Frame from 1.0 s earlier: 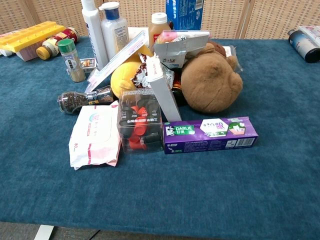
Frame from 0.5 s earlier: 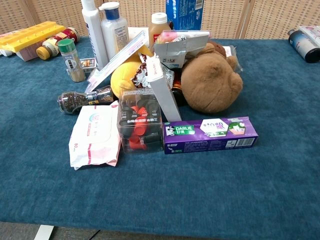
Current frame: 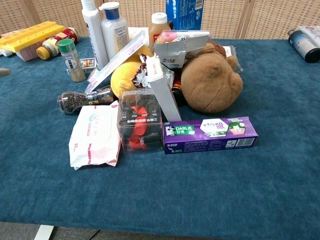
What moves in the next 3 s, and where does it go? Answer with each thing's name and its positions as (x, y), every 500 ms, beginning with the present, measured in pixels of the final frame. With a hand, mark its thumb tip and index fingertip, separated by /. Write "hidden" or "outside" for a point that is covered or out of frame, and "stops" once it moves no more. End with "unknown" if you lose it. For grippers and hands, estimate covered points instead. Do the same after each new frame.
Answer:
green-capped spice jar: (72, 61) (72, 61) (73, 60) (73, 60) (67, 54) (57, 30) (47, 14)
five-fingered robot hand: (10, 72)/(0, 43) (52, 71)/(43, 41) (72, 73)/(61, 41) (83, 76)/(71, 47) (78, 59)/(64, 39) (66, 32)/(52, 15) (53, 11)/(40, 0)

